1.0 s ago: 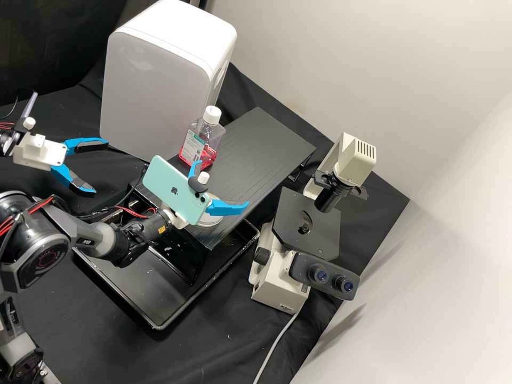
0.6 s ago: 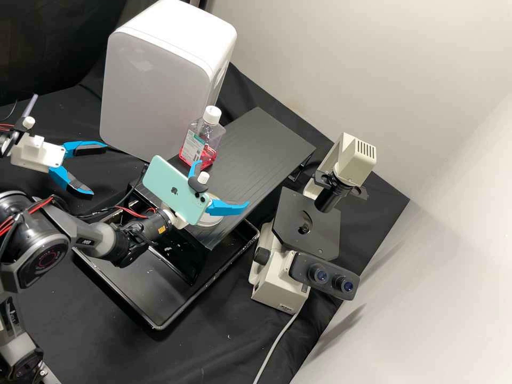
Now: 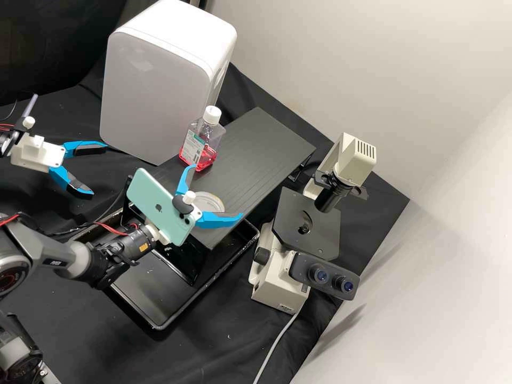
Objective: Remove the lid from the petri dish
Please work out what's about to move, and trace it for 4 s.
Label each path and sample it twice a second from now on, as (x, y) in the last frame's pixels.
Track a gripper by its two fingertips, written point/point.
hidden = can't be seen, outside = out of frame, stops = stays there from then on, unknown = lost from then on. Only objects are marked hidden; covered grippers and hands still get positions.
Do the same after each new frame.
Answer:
robot's right gripper: (239, 219)/(193, 169) (227, 239)/(183, 191) (226, 237)/(181, 192) (230, 234)/(186, 190) (234, 235)/(190, 189) (229, 223)/(201, 195) stops

